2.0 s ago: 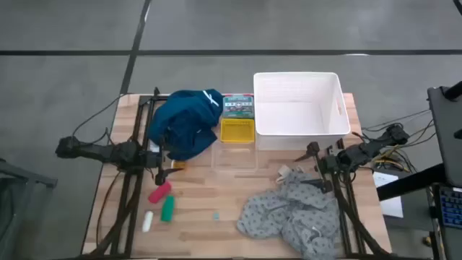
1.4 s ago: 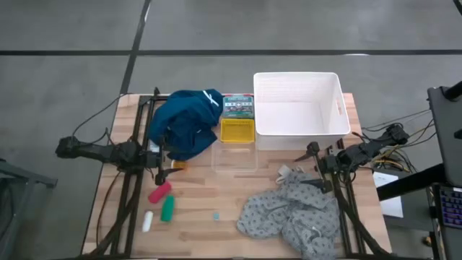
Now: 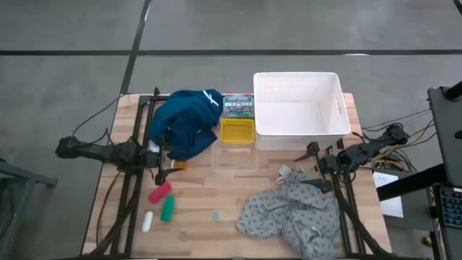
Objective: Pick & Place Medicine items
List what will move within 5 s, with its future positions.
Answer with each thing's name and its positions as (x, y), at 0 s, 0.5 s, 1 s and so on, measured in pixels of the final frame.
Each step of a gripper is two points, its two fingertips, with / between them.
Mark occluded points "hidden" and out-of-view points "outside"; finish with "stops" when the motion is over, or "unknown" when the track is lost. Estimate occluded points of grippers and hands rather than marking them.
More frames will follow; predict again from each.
robot's right gripper: (300, 182)/(294, 162) (300, 182)/(294, 162) (305, 183)/(296, 164) (307, 182)/(297, 163) (309, 181)/(299, 162) (309, 180)/(299, 162) (312, 173)/(304, 153) stops

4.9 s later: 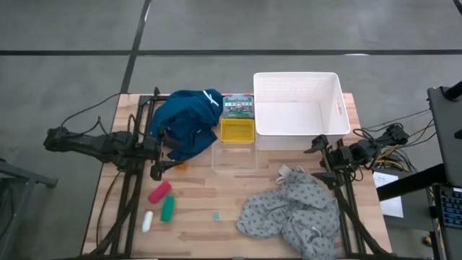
robot's left gripper: (186, 145)/(184, 162) (183, 151)/(182, 164) (176, 171)/(173, 181) (170, 173)/(173, 181) (173, 174)/(175, 185) (168, 176)/(171, 187) (162, 177)/(169, 187) (156, 183)/(162, 195) (157, 179)/(165, 191) stops

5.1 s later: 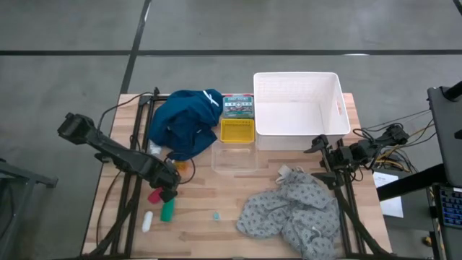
pink bottle: (160, 192) (160, 192) (160, 192) (160, 192) (161, 192) (169, 190) (182, 181) (195, 161) (207, 141) (211, 126) (218, 117)
robot's left gripper: (159, 182)/(167, 192) (160, 182)/(168, 192) (161, 184)/(167, 191) (163, 185)/(167, 190) (164, 185)/(168, 191) (175, 183)/(178, 189) (188, 175)/(189, 182) (201, 157)/(202, 164) (213, 133)/(214, 140) (216, 114)/(218, 121) (224, 106)/(226, 114)

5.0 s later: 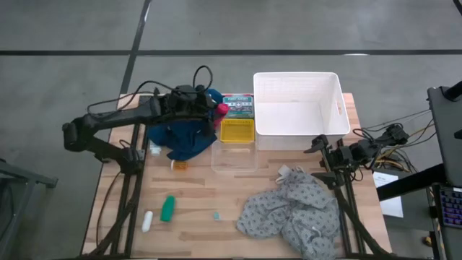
pink bottle: (217, 117) (226, 116) (230, 121) (232, 124) (232, 127) (232, 130) stops
robot's left gripper: (223, 106)/(225, 114) (232, 108)/(234, 115) (236, 115)/(237, 122) (238, 119)/(238, 125) (238, 122)/(238, 128) (237, 125)/(237, 132) (238, 126)/(238, 133) (238, 124)/(238, 134) (238, 124)/(238, 134) (237, 118)/(239, 129) (225, 123)/(228, 133)

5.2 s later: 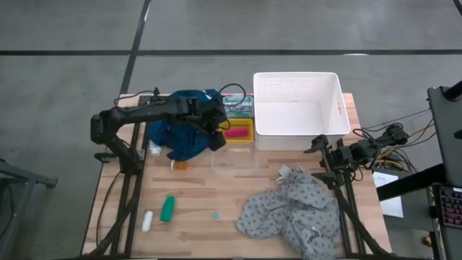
robot's left gripper: (217, 128)/(222, 138) (207, 138)/(215, 147) (198, 161)/(208, 168) (183, 189)/(195, 194) (169, 205)/(182, 208) (164, 211)/(177, 212) (160, 207)/(173, 208) (162, 207)/(174, 208) (162, 206)/(174, 207) (164, 207)/(174, 208) (166, 208)/(174, 209)

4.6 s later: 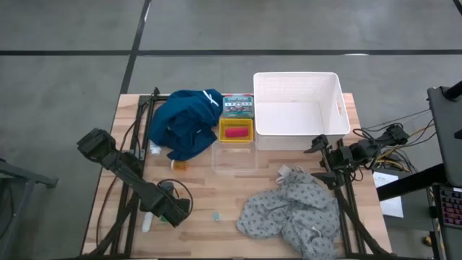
green bottle: (167, 209) (168, 209) hidden hidden (201, 176) (210, 158) (213, 144) (216, 131) (219, 117) (227, 120) (233, 123)
robot's left gripper: (165, 208)/(174, 209) (166, 209)/(174, 210) (173, 204)/(181, 204) (187, 188)/(193, 191) (205, 172)/(210, 178) (215, 154)/(219, 159) (223, 133)/(227, 140) (220, 115)/(224, 122) (224, 111)/(228, 118) (235, 116)/(238, 123) (236, 120)/(238, 127)

